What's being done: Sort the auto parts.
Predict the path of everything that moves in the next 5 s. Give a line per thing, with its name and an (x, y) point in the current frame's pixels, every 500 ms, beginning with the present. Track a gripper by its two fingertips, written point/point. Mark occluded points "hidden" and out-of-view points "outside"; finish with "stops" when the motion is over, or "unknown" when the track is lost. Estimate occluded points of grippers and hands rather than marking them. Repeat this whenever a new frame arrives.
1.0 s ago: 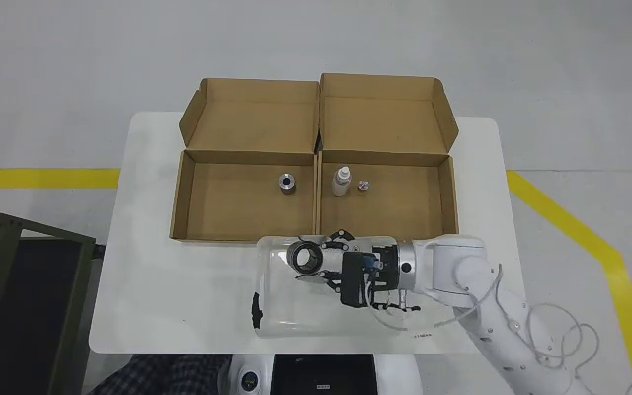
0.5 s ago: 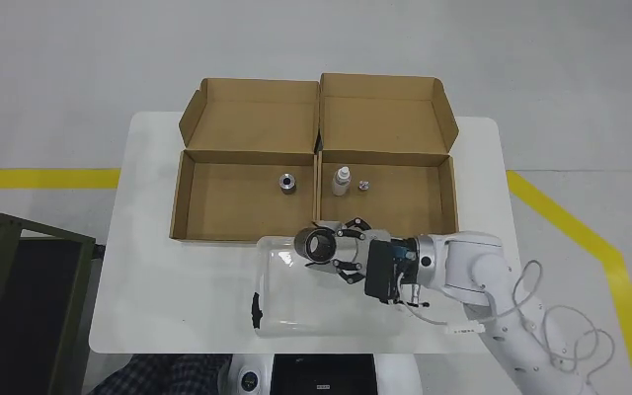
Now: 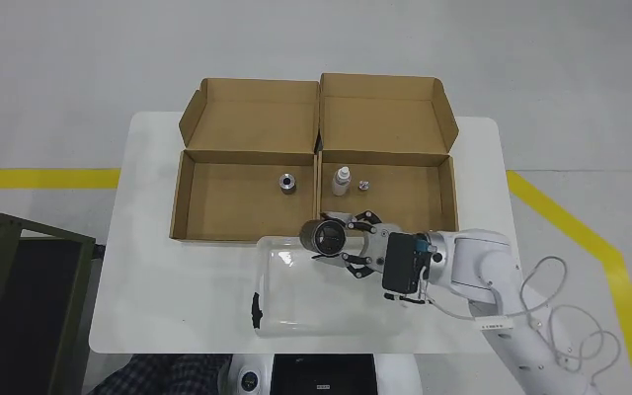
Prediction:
large dark metal sleeve: (323, 237) (322, 233) (306, 222) (286, 211) (282, 206) (282, 204) hidden hidden hidden (283, 208) (283, 208)
robot's right gripper: (314, 257)/(321, 216) (315, 254)/(322, 214) (296, 240)/(303, 204) (277, 226)/(284, 194) (274, 217)/(280, 189) (276, 218)/(282, 192) (277, 221)/(283, 195) (278, 222)/(283, 196) (266, 219)/(272, 187) (278, 214)/(292, 169) (338, 205)/(376, 152)

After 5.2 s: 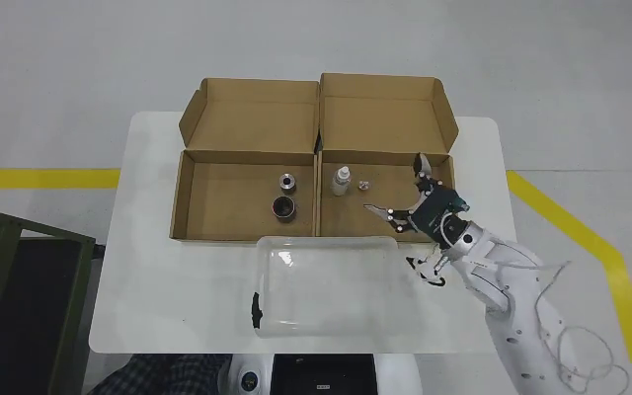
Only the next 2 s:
robot's right gripper: (363, 209)/(410, 156) (408, 229)/(466, 183) (440, 246)/(504, 206) (450, 250)/(517, 214) (450, 250)/(517, 214)

